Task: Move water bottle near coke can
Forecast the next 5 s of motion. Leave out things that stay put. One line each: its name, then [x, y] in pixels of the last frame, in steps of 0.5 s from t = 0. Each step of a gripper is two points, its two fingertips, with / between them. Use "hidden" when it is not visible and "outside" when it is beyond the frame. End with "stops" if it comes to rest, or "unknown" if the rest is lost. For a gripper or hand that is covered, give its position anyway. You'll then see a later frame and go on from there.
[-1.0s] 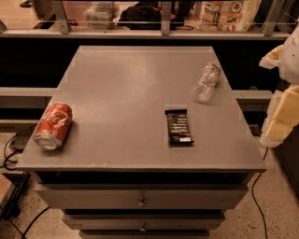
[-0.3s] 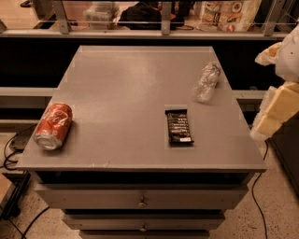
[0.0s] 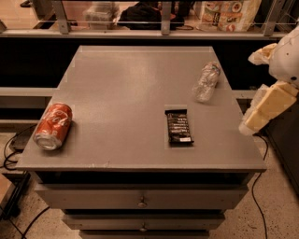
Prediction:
clear plastic water bottle: [207, 82] [207, 82] [207, 82] [207, 82] [207, 82] [207, 82] [207, 82] [208, 79] [203, 74] [198, 70] [189, 60]
white gripper with yellow fingers: [243, 130]/[250, 59] [226, 115]/[241, 53] [222, 104]/[242, 48] [210, 94]/[238, 47] [197, 88]/[231, 52] [189, 86]/[224, 62] [187, 86]/[221, 68] [186, 88]/[214, 70] [188, 89]/[204, 76] [192, 84]/[202, 72] [185, 74]/[196, 62]

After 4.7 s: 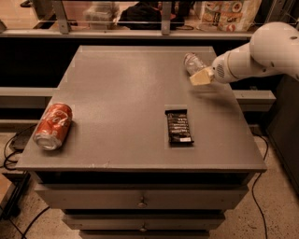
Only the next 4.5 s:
clear plastic water bottle: [198, 68] [185, 55] [169, 55] [153, 62] [126, 76] [101, 91] [92, 100] [99, 105] [101, 107] [102, 108]
white gripper with yellow fingers: [192, 81]/[202, 70] [182, 71]/[192, 58] [170, 72]/[180, 58] [156, 79]/[166, 64] [133, 94]/[143, 77] [113, 110]/[122, 91] [105, 119]/[114, 99] [108, 123]/[118, 103] [108, 131]/[126, 98] [107, 139]/[132, 91]

